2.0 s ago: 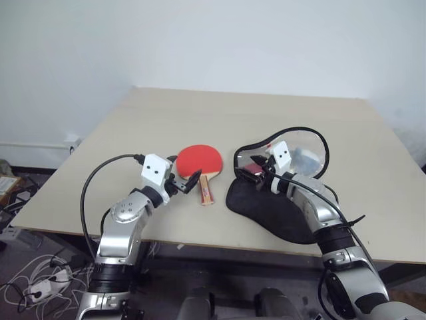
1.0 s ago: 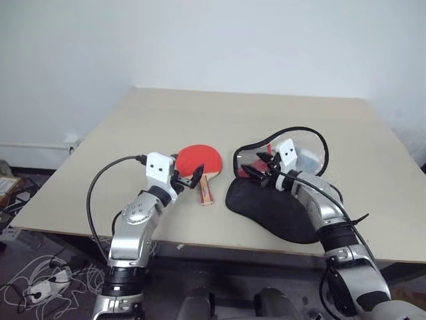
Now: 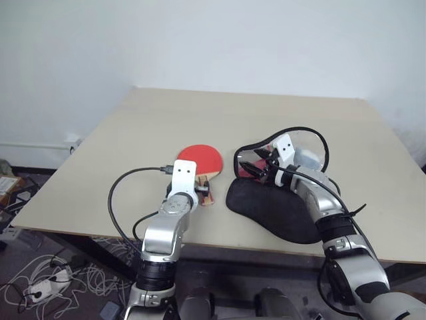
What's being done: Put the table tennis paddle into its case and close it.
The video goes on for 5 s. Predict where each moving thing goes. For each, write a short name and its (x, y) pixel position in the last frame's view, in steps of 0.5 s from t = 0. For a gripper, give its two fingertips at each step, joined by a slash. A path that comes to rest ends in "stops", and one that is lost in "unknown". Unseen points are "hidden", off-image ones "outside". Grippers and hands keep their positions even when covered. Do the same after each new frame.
red table tennis paddle: (200, 167) (200, 167) (200, 167) (200, 167) (208, 167) (208, 167) (205, 163) (197, 155) (198, 146) (219, 131) (260, 149)
left gripper: (178, 177)/(207, 181) (183, 181)/(213, 185) (188, 185)/(218, 188) (193, 183)/(214, 185) (200, 183)/(212, 184) (200, 182)/(212, 183) (197, 179)/(209, 180) (190, 171)/(202, 173) (189, 163)/(201, 167) (202, 153)/(212, 157) (230, 163)/(236, 173)
right gripper: (238, 162)/(254, 150) (244, 167)/(257, 154) (250, 173)/(261, 157) (250, 172)/(262, 157) (250, 171)/(262, 156) (251, 170)/(263, 155) (251, 170)/(263, 154) (252, 169)/(263, 154) (256, 167)/(268, 152) (284, 175)/(294, 159) (304, 181)/(313, 165)

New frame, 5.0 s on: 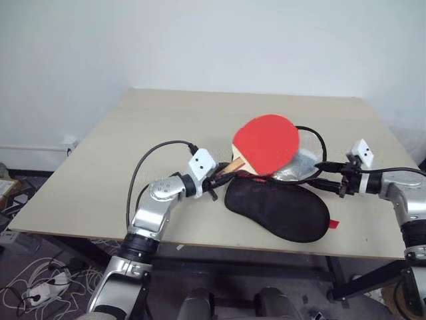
red table tennis paddle: (260, 149) (283, 176) (292, 197) (288, 207) (288, 204) (290, 201) (291, 203) (290, 205) (290, 206) (288, 209) (287, 209)
left gripper: (230, 163)/(236, 173) (242, 175)/(246, 189) (248, 185)/(251, 197) (244, 191)/(248, 203) (244, 189)/(249, 201) (248, 187)/(252, 199) (249, 189)/(253, 201) (248, 190)/(253, 202) (249, 190)/(252, 203) (262, 182)/(256, 195) (252, 142)/(262, 162)
right gripper: (304, 181)/(313, 165) (324, 189)/(335, 176) (331, 201)/(343, 187) (339, 205)/(355, 193) (347, 206)/(365, 194) (346, 210)/(363, 198) (346, 209)/(363, 198) (346, 210)/(363, 198) (346, 210)/(363, 199) (345, 209)/(363, 198) (326, 191)/(343, 181)

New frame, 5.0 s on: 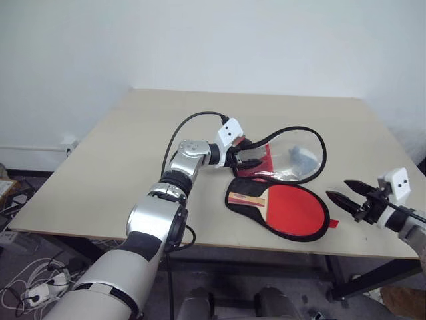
black paddle case with clear lid: (281, 185) (280, 185) (280, 185) (279, 184) (278, 183) (280, 183) (281, 186) (281, 192) (280, 197) stops
left gripper: (252, 142)/(262, 162) (249, 146)/(259, 166) (247, 151)/(257, 169) (244, 154)/(255, 172) (242, 151)/(253, 169) (242, 146)/(253, 164) stops
right gripper: (326, 191)/(343, 181) (320, 179)/(333, 171) (315, 167)/(323, 162) (313, 155)/(316, 153) (316, 154)/(319, 151) (320, 160)/(323, 157) (319, 167)/(323, 164) (314, 176)/(317, 172) (308, 186)/(310, 181) (306, 207)/(307, 202) (311, 216)/(312, 211)

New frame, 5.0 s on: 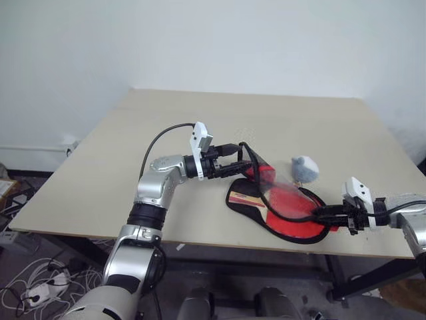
black paddle case with clear lid: (278, 199) (279, 206) (281, 209) stops
left gripper: (243, 147)/(254, 164) (246, 148)/(257, 166) (252, 151)/(261, 170) (256, 162)/(264, 182) (261, 173)/(266, 195) (268, 182)/(271, 195) (279, 191)/(281, 195) (287, 194)/(289, 198) (287, 198)/(289, 202) (288, 202)/(290, 206) (288, 203)/(290, 207)
right gripper: (311, 216)/(312, 211) (318, 224)/(319, 212) (330, 215)/(333, 204) (324, 195)/(329, 186) (319, 175)/(326, 169) (316, 172)/(326, 167) (316, 172)/(325, 167) (310, 171)/(323, 166) (302, 166)/(319, 159) (294, 161)/(315, 151) (293, 164)/(315, 155)

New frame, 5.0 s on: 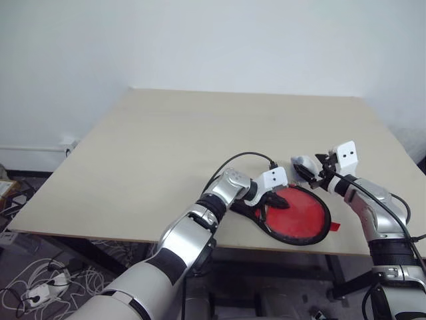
blue and white plush zipper charm: (305, 169) (305, 169) (305, 169) (304, 169) (305, 168) (305, 168) (306, 168) (321, 174) (336, 181) (350, 189) (348, 195)
right gripper: (293, 164)/(315, 155) (291, 165)/(313, 155) (292, 164)/(315, 155) (292, 165)/(314, 156) (296, 166)/(314, 157) (299, 167)/(314, 158) (302, 168)/(315, 159) (319, 176)/(330, 168) (336, 183)/(344, 177) (351, 192)/(358, 187) (349, 199)/(357, 192)

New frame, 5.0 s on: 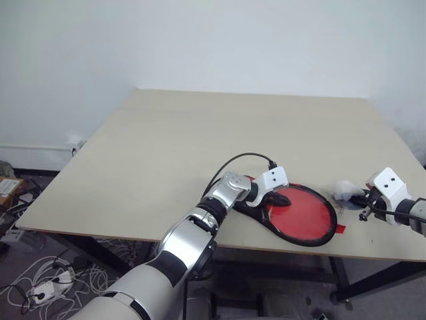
blue and white plush zipper charm: (348, 195) (354, 202) (355, 216) (354, 228) (346, 239) (335, 246) (310, 251) (287, 234) (280, 229) (273, 225) (268, 221)
left gripper: (290, 201)/(292, 204) (290, 201)/(292, 204) (290, 201)/(292, 204) (289, 201)/(291, 204) (289, 200)/(291, 203) (289, 200)/(291, 203) (289, 200)/(291, 203) (289, 200)/(291, 203) (286, 199)/(288, 202) (284, 197)/(286, 200) (282, 196)/(284, 199)
right gripper: (349, 199)/(357, 192) (357, 206)/(364, 199) (360, 220)/(366, 211) (360, 233)/(365, 222) (354, 245)/(358, 233) (345, 253)/(348, 241) (322, 257)/(323, 243) (298, 238)/(300, 227) (289, 233)/(292, 222) (281, 228)/(284, 217) (275, 223)/(278, 213)

